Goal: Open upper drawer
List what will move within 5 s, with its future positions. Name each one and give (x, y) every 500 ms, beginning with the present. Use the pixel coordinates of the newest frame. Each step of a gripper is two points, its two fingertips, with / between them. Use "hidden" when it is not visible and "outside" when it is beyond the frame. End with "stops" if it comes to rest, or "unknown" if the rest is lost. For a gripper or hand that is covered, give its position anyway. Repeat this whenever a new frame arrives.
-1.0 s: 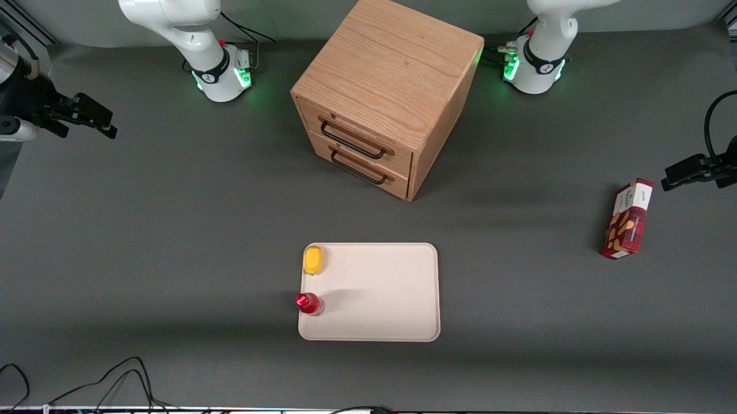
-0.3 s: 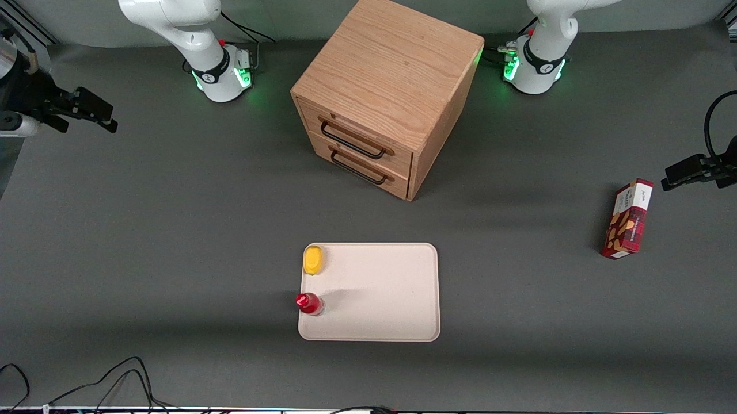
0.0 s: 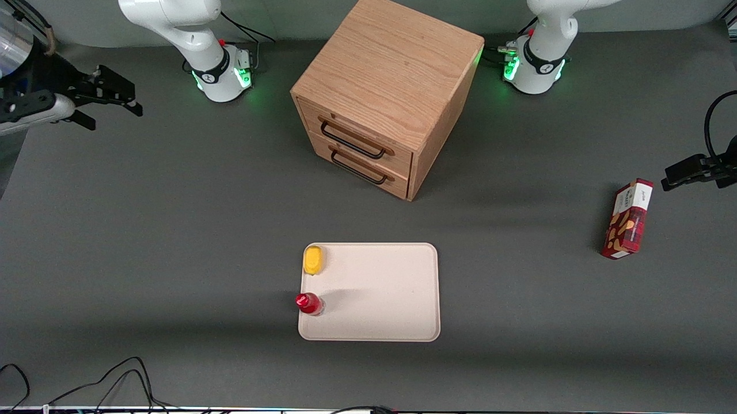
upper wooden drawer with black handle: (379, 101) (379, 101) (379, 101) (379, 101) (379, 101) (377, 106) (365, 132) (351, 147) (341, 160) (336, 168) (333, 173)
gripper: (100, 127)/(143, 113) (217, 137)/(242, 104) (306, 160)/(322, 126) (332, 166)/(349, 136) (338, 167)/(356, 138) (337, 174)/(354, 145) (321, 207)/(340, 180) (306, 222)/(326, 196) (295, 235)/(315, 210) (286, 245)/(306, 218) (288, 255)/(304, 225)

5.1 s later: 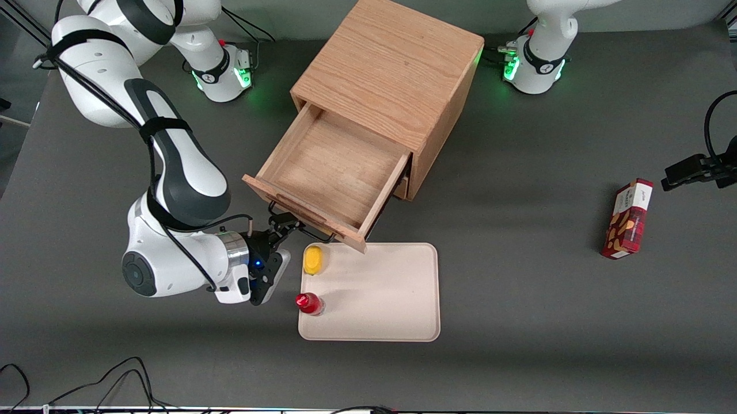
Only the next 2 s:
gripper: (288, 256)/(303, 226) (276, 253)/(291, 221) (168, 208)/(196, 170) (50, 118)/(94, 94) (98, 101)/(143, 96)

